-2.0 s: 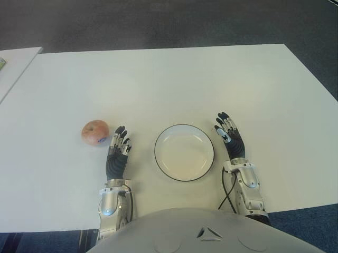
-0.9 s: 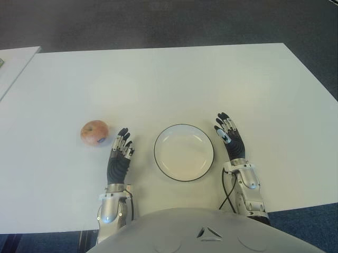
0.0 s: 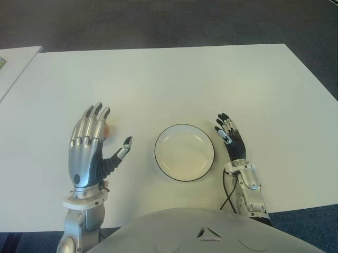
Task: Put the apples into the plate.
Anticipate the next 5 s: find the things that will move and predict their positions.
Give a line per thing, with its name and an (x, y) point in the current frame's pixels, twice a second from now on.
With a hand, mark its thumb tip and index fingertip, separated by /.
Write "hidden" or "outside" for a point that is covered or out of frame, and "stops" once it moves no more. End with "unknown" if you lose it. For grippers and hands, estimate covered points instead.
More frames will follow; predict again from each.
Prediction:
left robot hand: (131, 137)/(109, 108) (126, 143)/(100, 110) (117, 143)/(95, 110) (112, 146)/(96, 114) (112, 145)/(98, 115) (111, 144)/(99, 116) (111, 144)/(100, 116) (112, 142)/(100, 114) (113, 140)/(101, 113) (113, 138)/(101, 112) (112, 135)/(99, 112)
right robot hand: (215, 127)/(219, 114) (215, 126)/(217, 114) (214, 126)/(217, 113) (213, 127)/(217, 113) (213, 126)/(218, 112) (215, 125)/(219, 112) (216, 124)/(220, 111) (217, 123)/(220, 111) (217, 123)/(220, 110) (218, 122)/(221, 110) (220, 122)/(223, 110)

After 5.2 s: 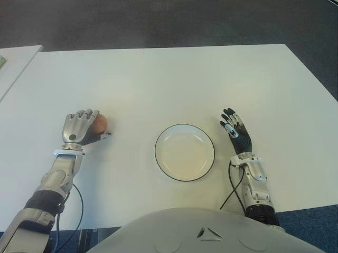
red apple: (94, 125) (96, 125) (99, 125) (106, 114) (124, 107) (147, 109) (179, 118) (184, 128) (183, 132) (183, 136) (184, 140)
left robot hand: (111, 134)/(98, 112) (113, 134)/(100, 112) (115, 134)/(103, 112) (123, 125)/(110, 99) (141, 121)/(130, 91) (162, 126)/(156, 93) (193, 137)/(189, 101) (196, 147)/(194, 114) (194, 151)/(192, 119) (193, 154)/(193, 123) (194, 159)/(194, 129)
right robot hand: (221, 122)/(224, 110) (226, 120)/(226, 109) (231, 119)/(228, 107) (233, 119)/(229, 107) (233, 119)/(230, 107) (233, 119)/(230, 107) (231, 121)/(229, 109) stops

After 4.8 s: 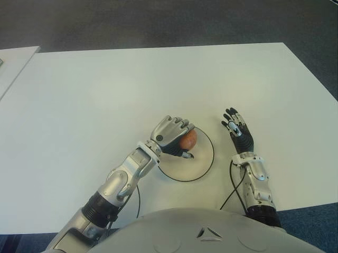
red apple: (184, 139) (184, 143) (184, 145) (185, 148) (184, 150) (183, 151) (183, 152) (183, 154) (183, 156) stops
left robot hand: (194, 157)/(194, 126) (194, 161)/(194, 132) (193, 164)/(194, 134) (196, 168)/(195, 137) (198, 168)/(193, 138) (199, 167)/(195, 134) (199, 166)/(198, 131) (189, 157)/(185, 125) (172, 142)/(162, 116) (155, 127)/(140, 108) (148, 129)/(135, 112)

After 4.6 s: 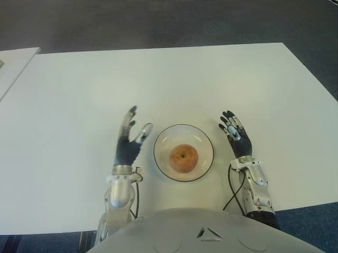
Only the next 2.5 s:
left robot hand: (152, 124)/(136, 106) (148, 131)/(135, 113) (144, 137)/(134, 120) (140, 143)/(134, 126) (144, 143)/(134, 130) (143, 148)/(134, 136)
right robot hand: (228, 126)/(223, 112) (228, 127)/(223, 112) (227, 127)/(223, 112) (227, 128)/(222, 112) (224, 136)/(221, 116) (223, 140)/(221, 119)

